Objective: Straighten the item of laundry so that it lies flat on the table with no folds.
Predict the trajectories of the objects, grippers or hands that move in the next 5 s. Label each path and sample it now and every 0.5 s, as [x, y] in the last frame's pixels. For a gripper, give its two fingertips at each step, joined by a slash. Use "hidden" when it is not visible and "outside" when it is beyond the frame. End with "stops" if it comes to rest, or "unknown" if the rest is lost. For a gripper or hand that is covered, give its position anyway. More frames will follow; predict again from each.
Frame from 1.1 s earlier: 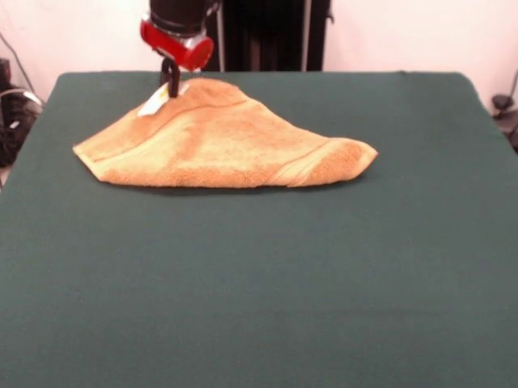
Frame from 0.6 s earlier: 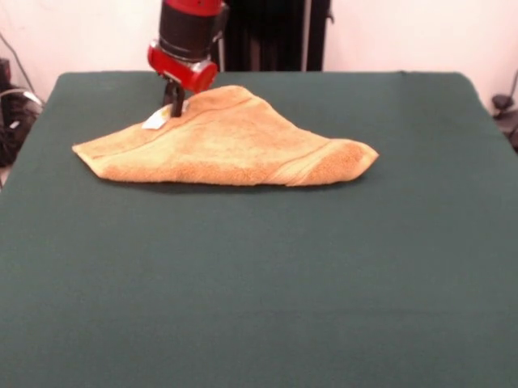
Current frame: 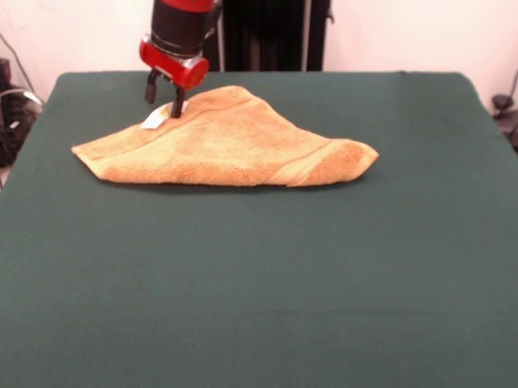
gripper: [171, 114]/[153, 102] [173, 113]/[155, 102] [182, 115]/[164, 106] [231, 117]/[209, 109] [263, 129]/[239, 118] [233, 141]/[210, 126] [219, 148]/[197, 132] [199, 151]/[181, 133] [190, 157]/[179, 137] [193, 156]/[184, 136] [180, 150]/[163, 131]

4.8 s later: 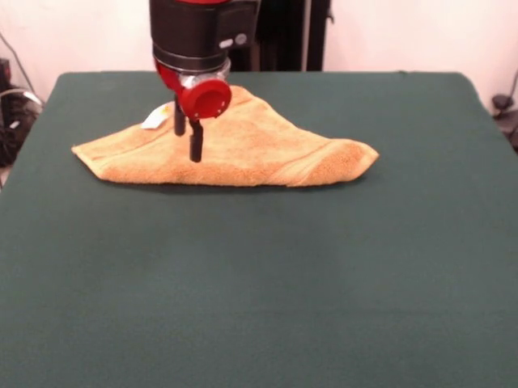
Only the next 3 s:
gripper: [189, 153]/[178, 134] [169, 145]/[142, 132] [180, 145]/[145, 144] [205, 159]/[170, 162] [209, 171]/[174, 178] [205, 158]/[175, 172] [203, 151]/[183, 171]

